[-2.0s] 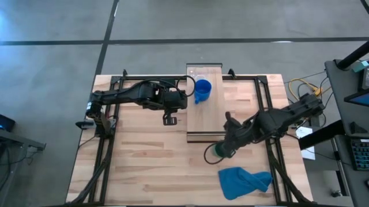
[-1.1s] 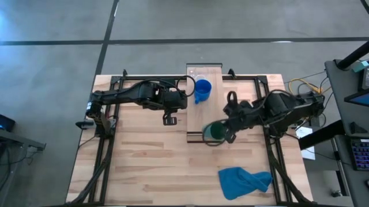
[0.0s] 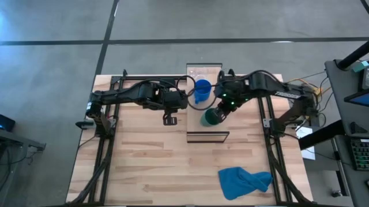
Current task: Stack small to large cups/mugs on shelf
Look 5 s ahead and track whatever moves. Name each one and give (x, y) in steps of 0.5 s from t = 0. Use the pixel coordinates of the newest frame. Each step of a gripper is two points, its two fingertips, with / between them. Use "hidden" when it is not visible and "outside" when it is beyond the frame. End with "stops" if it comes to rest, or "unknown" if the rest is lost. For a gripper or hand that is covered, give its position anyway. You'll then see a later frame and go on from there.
robot's right gripper: (218, 111)/(218, 111) (214, 108)/(214, 108) (213, 111)/(213, 111) (213, 111)/(213, 111) (212, 112)/(214, 110) (210, 106)/(211, 105) (208, 85)/(208, 85) (202, 90)/(202, 90) (203, 91)/(203, 91) (204, 94)/(204, 94) (205, 98)/(205, 98)

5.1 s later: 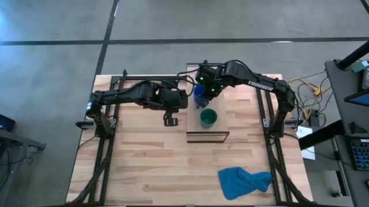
robot's left gripper: (179, 104)/(179, 104) (179, 104)/(179, 104) (175, 104)/(175, 104) (147, 97)/(147, 97) (153, 107)/(153, 107) (138, 110)/(138, 110) (135, 113)/(135, 113) (139, 116)/(139, 116) (144, 121)/(144, 121) (146, 124)/(146, 124) (147, 124)/(147, 124)
robot's right gripper: (204, 97)/(204, 97) (205, 97)/(205, 97) (209, 98)/(209, 98) (224, 122)/(224, 122) (216, 119)/(216, 119) (229, 118)/(229, 118) (235, 121)/(235, 121) (240, 119)/(240, 119) (237, 122)/(237, 122) (231, 128)/(231, 128) (236, 141)/(236, 141)

